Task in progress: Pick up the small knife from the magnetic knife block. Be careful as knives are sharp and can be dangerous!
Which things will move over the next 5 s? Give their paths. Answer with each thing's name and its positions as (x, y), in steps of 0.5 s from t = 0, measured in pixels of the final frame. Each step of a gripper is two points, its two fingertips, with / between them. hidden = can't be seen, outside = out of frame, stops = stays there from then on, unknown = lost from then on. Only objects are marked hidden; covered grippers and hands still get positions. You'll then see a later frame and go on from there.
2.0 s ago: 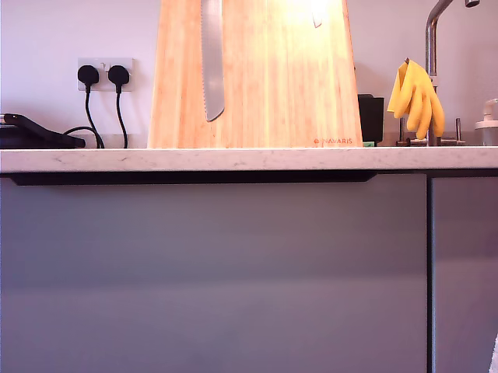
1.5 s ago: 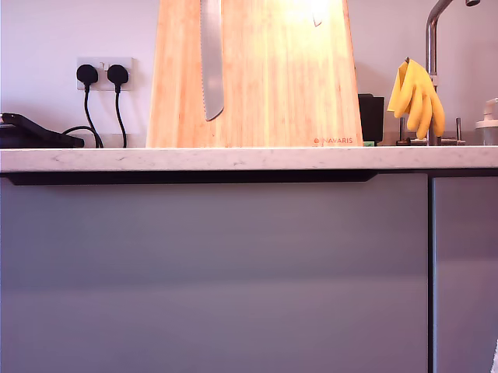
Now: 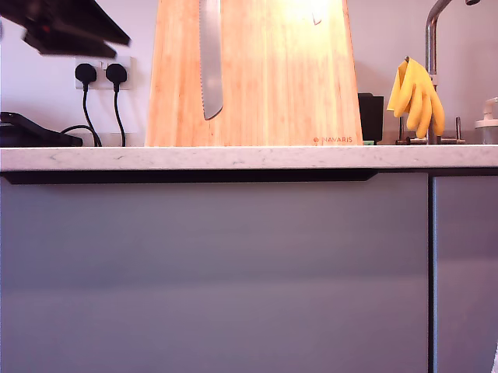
left gripper: (129, 41)/(116, 54) (145, 60)/(133, 75) (161, 79)/(151, 96) (164, 85)/(155, 98) (165, 85)/(156, 97) (166, 85)/(157, 97) (167, 85)/(158, 97) (168, 85)/(159, 96) (169, 84)/(160, 96) stops

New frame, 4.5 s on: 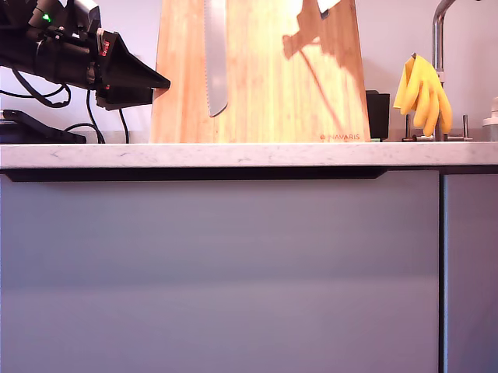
small knife: (323, 8) (325, 8) (330, 7) (332, 7) (332, 7) (330, 8) (328, 10) (324, 11) (334, 12) (370, 9) (397, 8)

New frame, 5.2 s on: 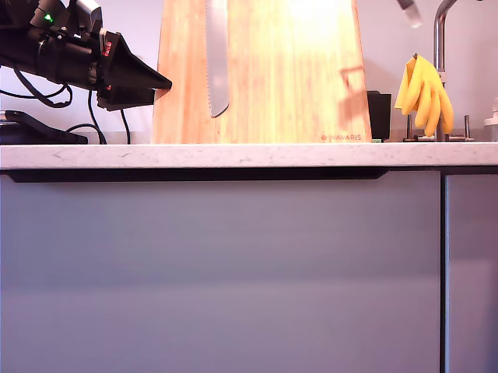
small knife: (408, 8) (412, 9) (406, 68) (402, 124) (407, 135) (412, 139) (412, 140) hidden hidden hidden hidden
right gripper: outside (385, 0)/(399, 9) (382, 64)/(397, 74) (378, 121)/(392, 130) (384, 141)/(401, 142) (391, 144)/(408, 145) (390, 144)/(407, 145) (385, 144)/(411, 145) (386, 143)/(414, 145) (395, 108)/(418, 113) (397, 59)/(411, 65)

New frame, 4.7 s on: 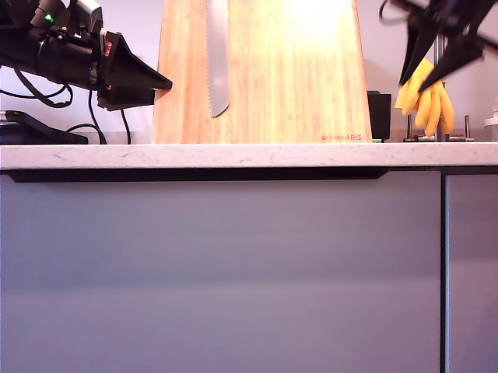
left gripper: (172, 85)/(163, 96) (171, 85)/(162, 97) (171, 85)/(162, 98) (172, 85)/(163, 98) (175, 86)/(166, 98) (177, 87)/(167, 99) (169, 88)/(161, 105) (144, 67)/(138, 85) (115, 39)/(110, 53) (101, 40)/(97, 48) (82, 52)/(79, 56)
right gripper: (401, 84)/(419, 92) (395, 42)/(405, 47) (391, 17)/(396, 20) outside outside outside outside outside outside outside outside

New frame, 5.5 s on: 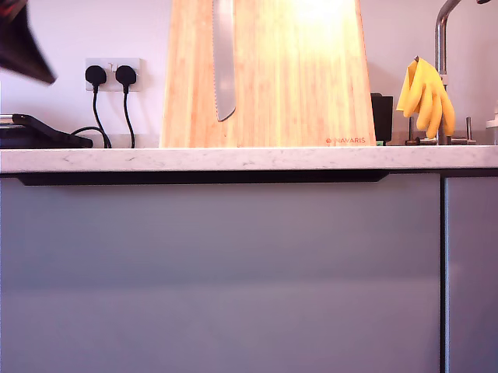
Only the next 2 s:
left gripper: (55, 78)/(52, 82) (20, 67)/(18, 72) outside outside outside

